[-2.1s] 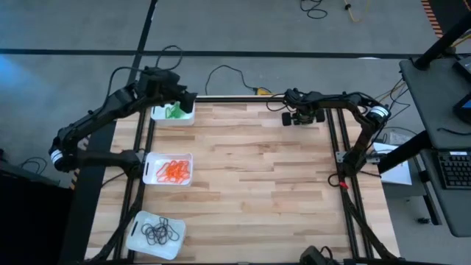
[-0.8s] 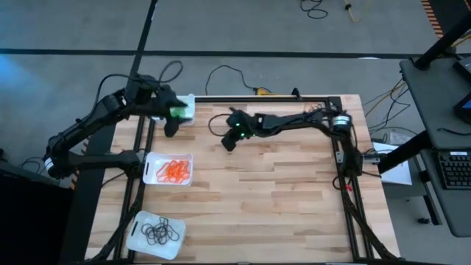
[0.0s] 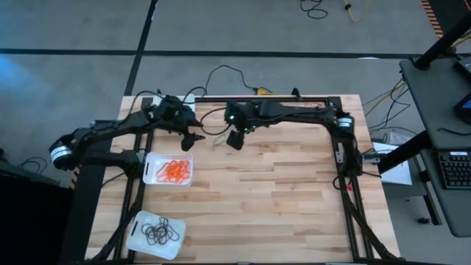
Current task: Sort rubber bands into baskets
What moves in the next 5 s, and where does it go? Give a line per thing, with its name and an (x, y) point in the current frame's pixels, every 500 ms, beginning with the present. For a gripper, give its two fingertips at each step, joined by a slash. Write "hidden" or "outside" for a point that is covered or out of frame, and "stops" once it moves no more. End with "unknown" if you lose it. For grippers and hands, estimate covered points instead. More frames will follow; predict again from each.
green rubber band: (219, 140) (219, 140) (219, 140) (219, 140) hidden hidden hidden (169, 113) stops
robot's left gripper: (203, 127)/(204, 138) (210, 132)/(213, 142) (216, 134)/(219, 144) (219, 136)/(221, 143) (218, 140)/(218, 140) (197, 112)/(197, 112) (174, 105)/(174, 105) (172, 108)/(175, 109) (163, 110)/(174, 114) (177, 110)/(186, 115) (177, 102)/(187, 108)
robot's right gripper: (232, 135)/(237, 126) (252, 105)/(260, 93) (258, 106)/(265, 94) (266, 113)/(273, 103) (272, 117)/(278, 106) (282, 106)/(289, 97) (294, 120)/(304, 116) (307, 117)/(317, 117) (308, 112)/(316, 114) (311, 112)/(312, 112) (287, 121)/(288, 121)

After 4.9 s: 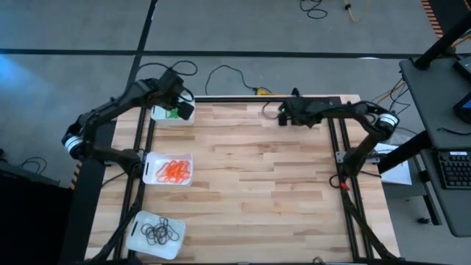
robot's left gripper: (176, 103)/(185, 109) (202, 106)/(208, 112) (217, 134)/(220, 145) (218, 175)/(218, 187) (214, 176)/(215, 187) (217, 176)/(218, 187) (217, 175)/(218, 186) (217, 175)/(218, 186) (217, 175)/(218, 186) (208, 172)/(210, 184) (219, 169)/(221, 180)
robot's right gripper: (297, 116)/(297, 116) (259, 158)/(259, 157) (250, 173)/(250, 173) (240, 190)/(241, 188) (247, 197)/(249, 190) (247, 196)/(248, 192) (246, 200)/(247, 197) (247, 200)/(248, 195) (250, 172)/(250, 172) (229, 170)/(229, 170) (234, 172)/(237, 166)

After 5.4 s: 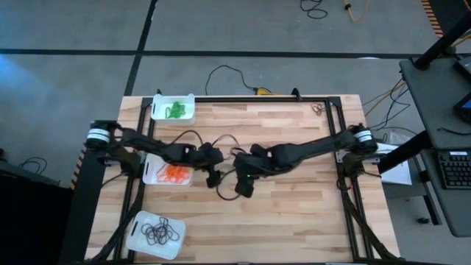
green rubber band: hidden (229, 167) (227, 166) hidden (169, 110) (169, 110) (169, 110) hidden (169, 110) stops
robot's left gripper: (221, 163)/(224, 173) (222, 164)/(224, 170) (223, 165)/(223, 165) (213, 136)/(213, 136) (173, 102)/(173, 102) (164, 99)/(164, 99) (165, 103)/(168, 105) (176, 113)/(182, 121) (216, 170)/(214, 182) (239, 187)/(237, 196) (238, 182)/(238, 189)
robot's right gripper: (238, 176)/(242, 167) (237, 177)/(241, 167) (249, 159)/(254, 149) (249, 159)/(255, 149) (258, 177)/(263, 166) (259, 179)/(264, 168) (256, 183)/(262, 173) (249, 192)/(253, 182) (255, 189)/(260, 179) stops

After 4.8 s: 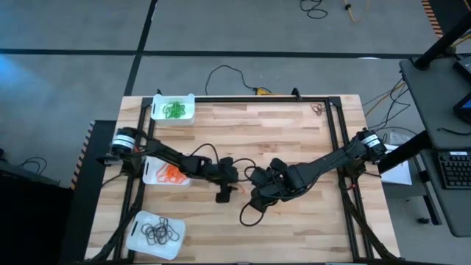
orange rubber band: (237, 188) (235, 181) (210, 168) (178, 166) (177, 168) stops
robot's left gripper: (238, 182)/(238, 189) (236, 182)/(236, 183) (206, 167)/(206, 167) (169, 159)/(169, 159) (169, 167)/(169, 167) (169, 169)/(170, 170) (178, 167)/(182, 171) (203, 178)/(205, 182) (224, 173)/(225, 179) (209, 170)/(210, 175) (212, 152)/(214, 157)
robot's right gripper: (255, 188)/(260, 179) (255, 189)/(261, 180) (253, 190)/(259, 181) (249, 191)/(254, 182) (248, 191)/(254, 182) (248, 191)/(254, 182) (248, 191)/(254, 182) (248, 192)/(254, 182) (248, 191)/(254, 182) (233, 168)/(240, 160) (271, 107)/(280, 103)

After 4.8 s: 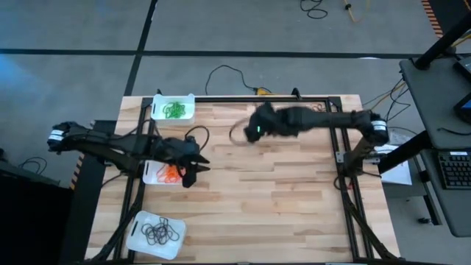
orange rubber band: (317, 109) (317, 109) (317, 109) (317, 109) (317, 109) (317, 109) hidden hidden (233, 180) stops
black rubber band: (319, 109) (319, 109) (319, 109) (319, 109) (319, 109) (319, 109) hidden hidden (232, 183) stops
robot's left gripper: (209, 164)/(209, 170) (216, 133)/(218, 137) (225, 115)/(228, 118) (224, 113)/(226, 116) (221, 118)/(223, 122) (217, 117)/(219, 122) (215, 121)/(217, 125) (208, 118)/(210, 122) (212, 133)/(213, 138) (214, 160)/(214, 165) (225, 166)/(226, 170)
robot's right gripper: (254, 128)/(263, 123) (292, 98)/(301, 96) (308, 101)/(314, 100) (309, 104)/(312, 103) (312, 105)/(315, 105) (312, 110)/(313, 110) (290, 118)/(290, 118) (239, 157)/(239, 157) (235, 183)/(237, 181) (234, 175)/(239, 171) (238, 203)/(241, 196)

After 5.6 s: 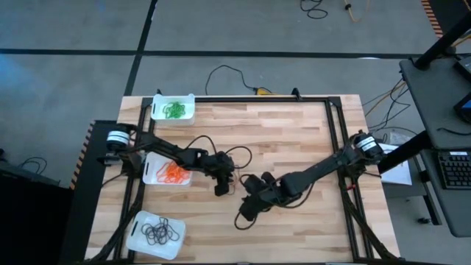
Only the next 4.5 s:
orange rubber band: (234, 180) (230, 184) (224, 187) (213, 187) (183, 173) (182, 169) (178, 171) (177, 172) hidden (177, 172)
black rubber band: (232, 183) (229, 185) (227, 187) (224, 187) (223, 186) (222, 185) (223, 182) (224, 181) (224, 181) hidden
robot's left gripper: (232, 177)/(233, 181) (227, 185)/(227, 185) (219, 193)/(219, 193) (207, 197)/(207, 197) (176, 169)/(176, 169) (170, 166)/(170, 166) (165, 166)/(169, 170) (208, 170)/(211, 181) (227, 179)/(230, 189) (226, 179)/(230, 184)
robot's right gripper: (243, 199)/(247, 193) (240, 182)/(243, 176) (231, 180)/(231, 180) (235, 181)/(235, 181) (234, 182)/(234, 181) (228, 180)/(228, 180) (234, 180)/(234, 180) (245, 195)/(245, 195) (263, 211)/(263, 210) (270, 219)/(270, 219)

